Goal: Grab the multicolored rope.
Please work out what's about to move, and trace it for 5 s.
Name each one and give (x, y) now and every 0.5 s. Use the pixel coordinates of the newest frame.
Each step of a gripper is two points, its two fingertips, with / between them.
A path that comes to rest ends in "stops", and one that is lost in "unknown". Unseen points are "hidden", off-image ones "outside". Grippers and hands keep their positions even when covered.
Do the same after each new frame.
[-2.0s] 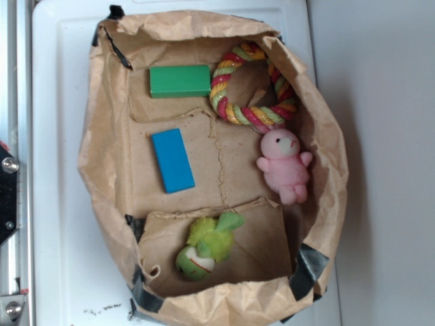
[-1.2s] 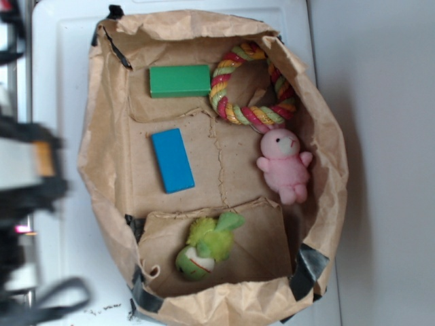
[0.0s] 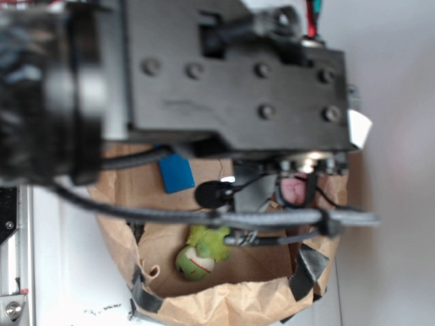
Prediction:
black robot gripper: (280, 102)/(275, 166) (270, 93)/(266, 157) (269, 93)/(265, 156) (269, 93)/(265, 156) (249, 85)/(241, 148) (245, 84)/(236, 143) (263, 78)/(255, 137) (262, 78)/(256, 134) (241, 84)/(235, 139) stops

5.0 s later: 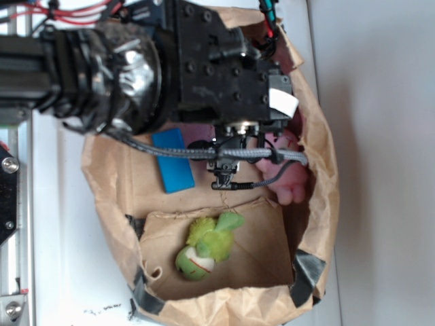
multicolored rope ring: (254, 85) (254, 85) (254, 85) (254, 85) (254, 85) (254, 85) (254, 86) (250, 91) (246, 95) (228, 95) (210, 94)
black robot gripper: (239, 83)/(236, 137) (238, 81)/(235, 136) (245, 81)/(242, 135) (251, 80)/(249, 135) (256, 84)/(254, 136) (253, 90)/(251, 135) (250, 106)/(249, 122) (243, 110)/(241, 126) (237, 113)/(233, 130) (226, 114)/(223, 132) (216, 115)/(212, 135)

